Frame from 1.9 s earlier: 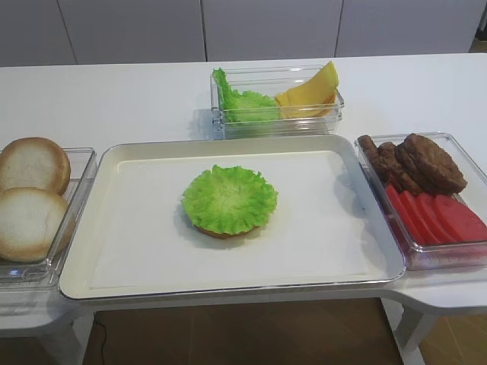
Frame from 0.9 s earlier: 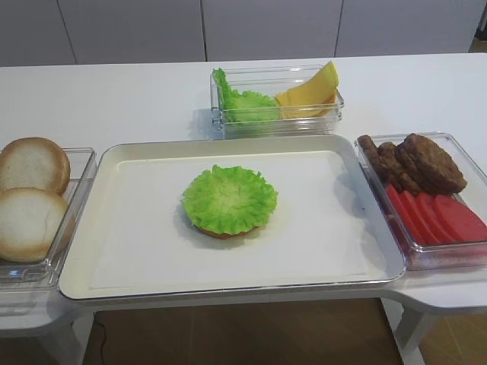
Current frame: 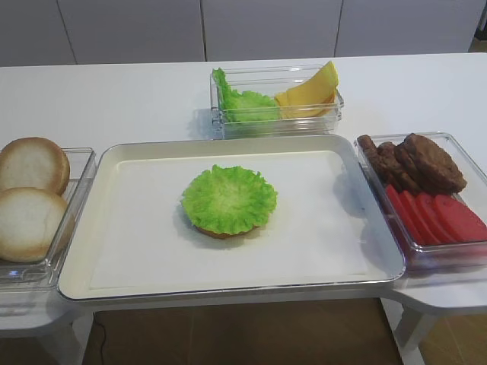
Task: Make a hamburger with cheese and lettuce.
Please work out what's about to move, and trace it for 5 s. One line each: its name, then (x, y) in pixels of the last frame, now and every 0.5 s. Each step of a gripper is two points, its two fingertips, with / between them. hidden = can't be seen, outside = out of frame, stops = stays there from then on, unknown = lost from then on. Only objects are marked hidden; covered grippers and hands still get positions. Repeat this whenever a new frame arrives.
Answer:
red tomato slice: (403, 216) (403, 216) (403, 216) (403, 216) (403, 216) (404, 216) (404, 216) (402, 211) (400, 205) (398, 194) (395, 183)
robot's right gripper: outside (475, 70)/outside (386, 160)/(430, 151) (377, 205)/(416, 192) (378, 204)/(407, 194) (385, 200)/(400, 195) (388, 197)/(394, 195) (388, 193)/(393, 191) (390, 172)/(396, 170) (396, 159)/(401, 158) (395, 151)/(401, 150)

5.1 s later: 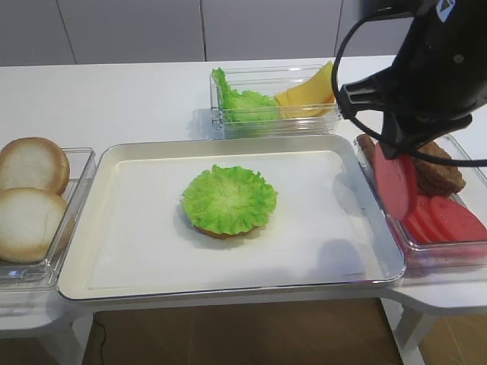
red tomato slice: (395, 180) (348, 166) (302, 152) (270, 154) (262, 169) (253, 165) (246, 165) (252, 170) (250, 171) (248, 173) (232, 189)
robot's right gripper: (391, 149)/(397, 148) (374, 140)/(380, 140) (312, 121)/(318, 120) (253, 132)/(257, 130) (248, 150)/(252, 148) (246, 148)/(250, 146) (235, 144)/(239, 141) (236, 148)/(240, 146) (234, 149)/(241, 145) (231, 152)/(238, 148) (217, 160)/(249, 143)

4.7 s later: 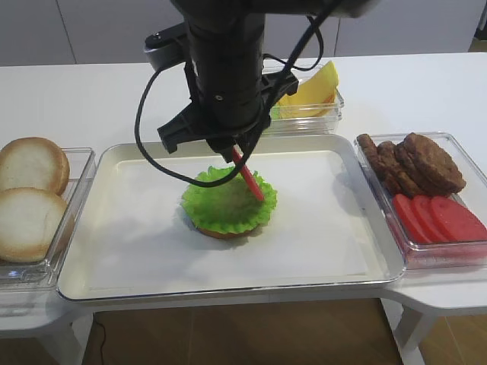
red tomato slice: (247, 174) (225, 197) stops
robot's right gripper: (228, 154)/(241, 147) (211, 162)/(249, 143) (210, 164)/(254, 142) (314, 99)/(356, 91) (438, 102)/(484, 102) outside outside stops

